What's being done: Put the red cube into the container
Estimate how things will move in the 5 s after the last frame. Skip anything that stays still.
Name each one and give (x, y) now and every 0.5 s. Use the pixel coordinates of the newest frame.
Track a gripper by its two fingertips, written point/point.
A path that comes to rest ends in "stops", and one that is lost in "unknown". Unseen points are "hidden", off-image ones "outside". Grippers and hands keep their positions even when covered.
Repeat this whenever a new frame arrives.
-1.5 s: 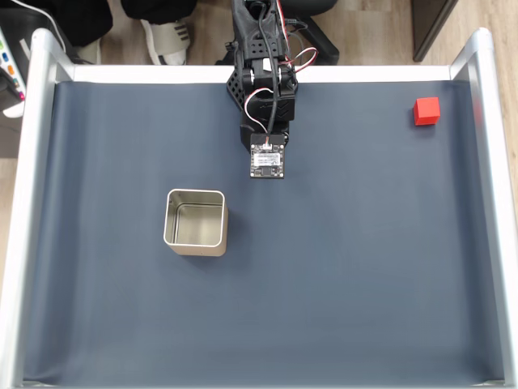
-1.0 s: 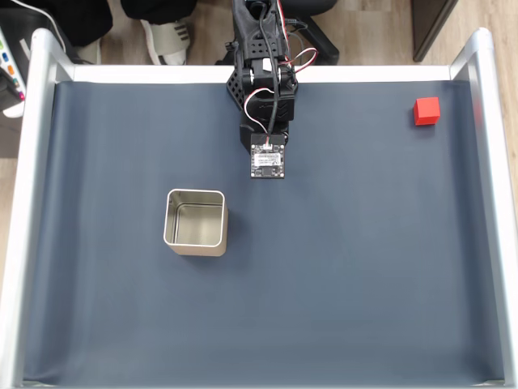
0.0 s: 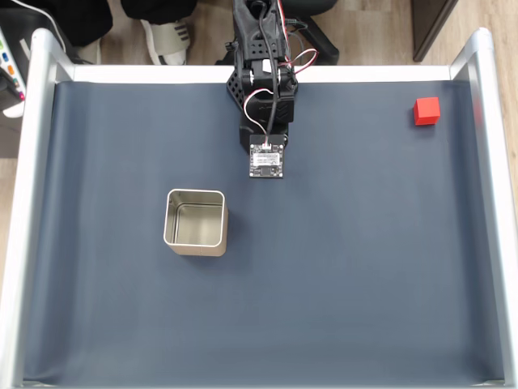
red cube: (427, 111) (427, 111) (427, 111) (427, 111) (427, 111) (427, 111) (427, 111) (427, 111) (426, 112) (426, 120) (429, 131)
gripper: (262, 171)/(262, 171) (270, 200)/(270, 200) (326, 181)/(326, 181) (372, 149)/(372, 149) (413, 130)/(417, 115) (426, 112)/(424, 87) (431, 111)/(429, 86) (430, 118)/(428, 94) (431, 125)/(429, 102) (427, 127)/(426, 114) (422, 128)/(422, 115)

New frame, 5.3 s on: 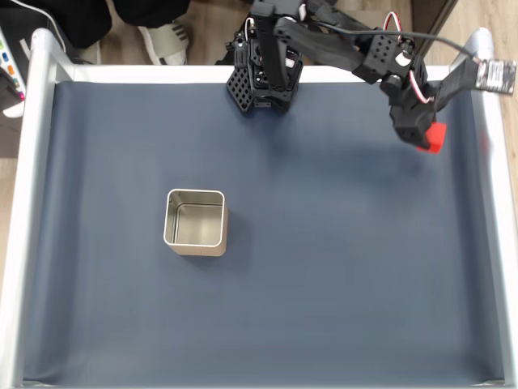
red cube: (431, 137) (356, 180) (277, 208) (223, 207) (199, 209) (194, 214) (196, 217) (201, 218) (206, 220) stops
gripper: (424, 148)/(427, 135) (360, 191)/(372, 181) (269, 213)/(286, 211) (205, 203)/(222, 206) (186, 211)/(202, 217) (186, 217)/(200, 222) (184, 220)/(199, 226) (184, 221)/(203, 229) (183, 222)/(208, 233) (181, 223)/(186, 226) (219, 230)/(219, 230)

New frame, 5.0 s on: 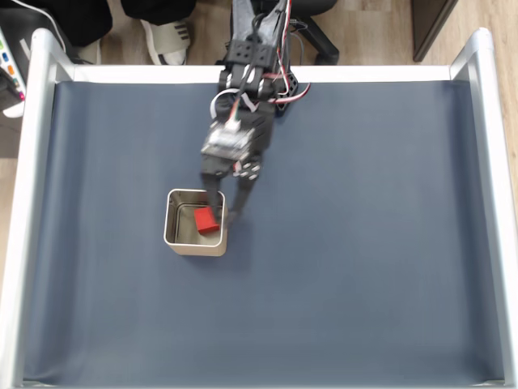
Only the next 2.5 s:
gripper: (219, 230)/(219, 230) (261, 209)/(261, 209) (261, 207)/(261, 207) (260, 193)/(260, 193) (260, 166)/(260, 166) (260, 164)/(260, 164)

